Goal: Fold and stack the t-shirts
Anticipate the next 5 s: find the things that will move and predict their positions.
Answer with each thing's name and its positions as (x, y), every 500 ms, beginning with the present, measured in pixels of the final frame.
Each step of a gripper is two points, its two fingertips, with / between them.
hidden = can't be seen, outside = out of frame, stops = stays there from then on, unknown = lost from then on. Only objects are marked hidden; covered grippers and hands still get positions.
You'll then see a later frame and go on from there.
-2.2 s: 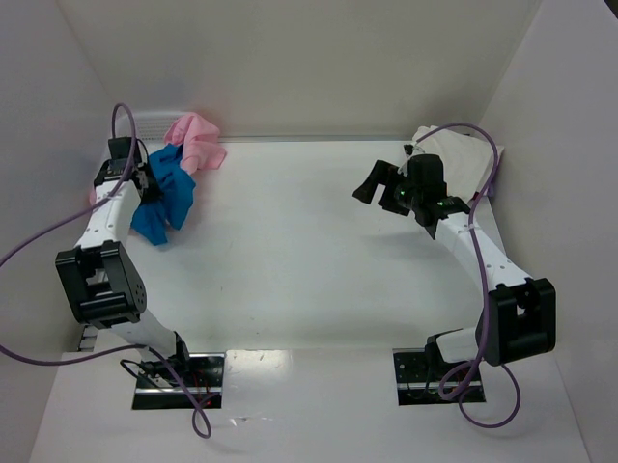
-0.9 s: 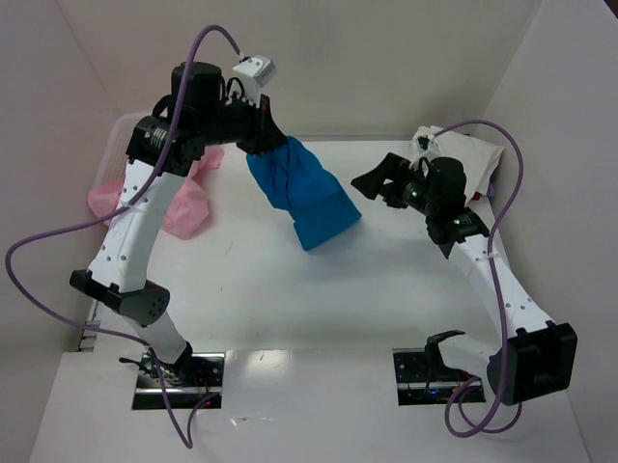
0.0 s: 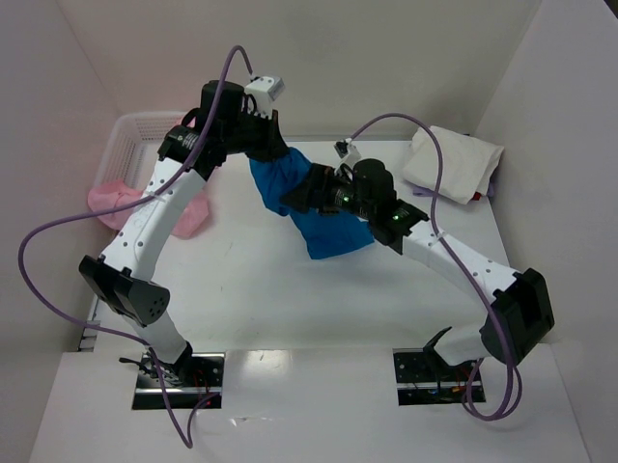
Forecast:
blue t-shirt: (313, 204) (309, 202) (306, 199) (345, 188) (387, 176) (380, 177) (374, 178) (342, 160) (275, 126) (318, 196) (346, 204)
robot's left gripper: (289, 150)/(289, 150) (287, 149)/(287, 149) (281, 159)/(281, 159) (284, 142)/(285, 143) (269, 190)/(289, 194) (316, 203)/(333, 211) (343, 209)/(360, 218) (333, 197)/(333, 197) (270, 51)/(270, 51) (332, 98)/(332, 98) (356, 138)/(356, 138)
robot's right gripper: (281, 198)/(303, 200) (294, 183)/(318, 184) (319, 170)/(319, 170) (350, 131)/(350, 131) (382, 98)/(382, 98) (382, 96)/(382, 96) (385, 88)/(385, 88) (391, 86)/(391, 86) (387, 167)/(387, 167) (343, 221)/(368, 222) (356, 198)/(386, 199)

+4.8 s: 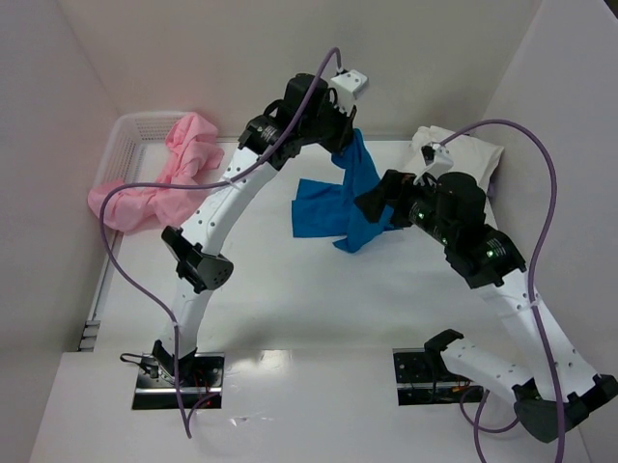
blue t-shirt: (347, 200) (346, 212) (346, 218) (346, 215) (344, 216) (344, 218) (345, 217) (346, 215) (358, 217) (360, 223) (361, 226)
robot's left gripper: (356, 138)/(356, 138) (369, 172)/(369, 172) (363, 184)/(363, 184) (365, 181)/(365, 181) (363, 179)/(363, 179) (368, 181)/(368, 181) (366, 176)/(366, 176) (368, 178)/(368, 178) (342, 152)/(362, 169) (300, 220)/(321, 231) (304, 208)/(327, 215)
robot's right gripper: (356, 198)/(386, 199) (360, 181)/(394, 183) (362, 177)/(384, 176) (356, 177)/(385, 174) (350, 176)/(379, 171) (351, 193)/(379, 187) (351, 200)/(382, 196) (365, 183)/(368, 182) (385, 176)/(385, 176) (391, 183)/(391, 183) (389, 186)/(390, 186)

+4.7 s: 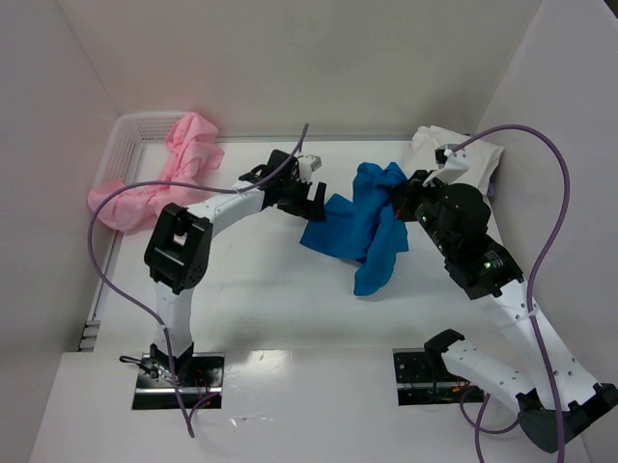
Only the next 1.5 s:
blue t-shirt: (361, 226) (361, 226) (360, 224) (342, 195)
robot's left gripper: (303, 211)/(325, 219) (312, 208)/(330, 212) (316, 213)/(329, 215) (307, 193)/(307, 193)

